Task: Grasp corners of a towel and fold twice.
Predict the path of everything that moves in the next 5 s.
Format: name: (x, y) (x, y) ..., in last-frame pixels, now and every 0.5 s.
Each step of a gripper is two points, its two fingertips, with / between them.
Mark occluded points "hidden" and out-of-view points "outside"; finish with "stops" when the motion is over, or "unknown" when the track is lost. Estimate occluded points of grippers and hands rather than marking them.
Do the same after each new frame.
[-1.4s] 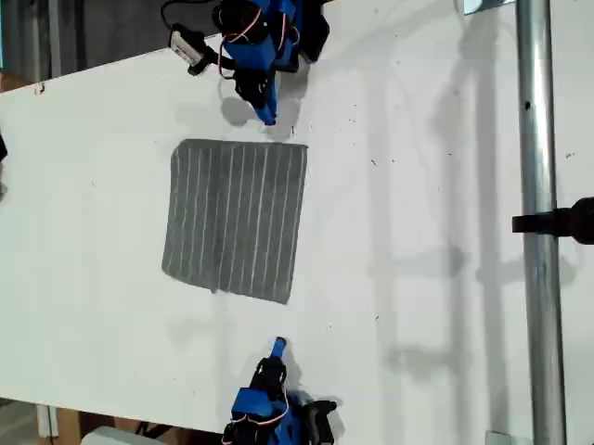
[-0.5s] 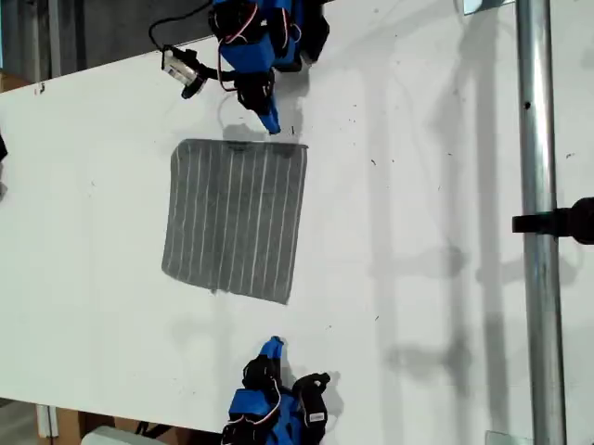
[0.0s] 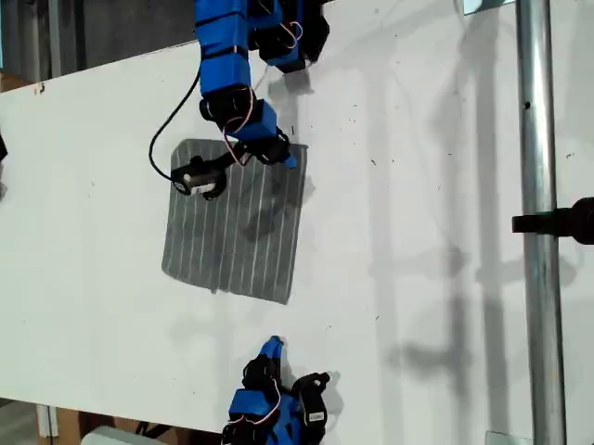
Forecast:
robot's left gripper: (279, 341)/(279, 339) (279, 341)/(278, 339) (278, 341)/(277, 339) (278, 341)/(277, 339) (259, 338)/(259, 337) (253, 298)/(255, 296) (261, 286)/(279, 270) (277, 291)/(294, 276) (269, 291)/(282, 278) (275, 296)/(276, 295) (294, 304)/(295, 304)
robot's right gripper: (287, 163)/(282, 157) (288, 144)/(272, 124) (292, 152)/(278, 134) (289, 156)/(289, 156) (289, 157)/(289, 157) (290, 158)/(289, 158) (290, 158)/(289, 158) (290, 158)/(289, 157) (289, 158)/(289, 157) (289, 159)/(289, 158) (319, 166)/(319, 166)

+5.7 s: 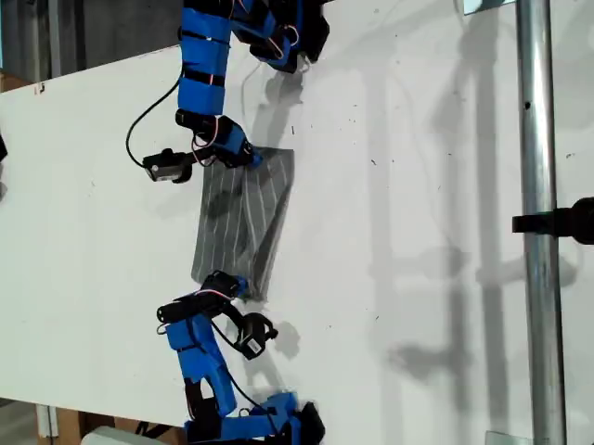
gray striped towel: (240, 221) (223, 223) (220, 222) (222, 223) (223, 222) (223, 222) (223, 222) (224, 218) (238, 192) (243, 184) (239, 193)
robot's left gripper: (242, 288)/(242, 287) (193, 283)/(193, 283) (199, 286)/(200, 283) (220, 298)/(227, 281) (214, 314)/(219, 297) (246, 335)/(247, 331) (249, 338)/(249, 337) stops
robot's right gripper: (254, 162)/(254, 161) (203, 153)/(203, 153) (203, 154)/(203, 154) (236, 153)/(234, 144) (226, 113)/(226, 100) (242, 115)/(248, 78) (237, 125)/(246, 91) (222, 168)/(227, 151) (243, 115)/(243, 114) (212, 192)/(212, 191) (173, 198)/(180, 181)

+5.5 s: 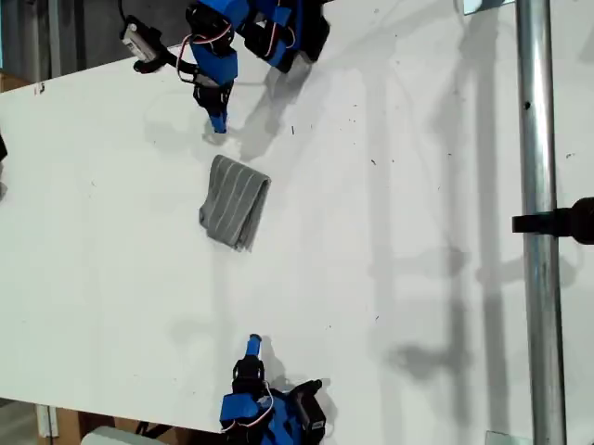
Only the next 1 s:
robot's left gripper: (254, 337)/(254, 337) (262, 334)/(262, 334) (268, 342)/(268, 342)
robot's right gripper: (213, 133)/(213, 132) (254, 115)/(255, 114) (260, 115)/(261, 114)

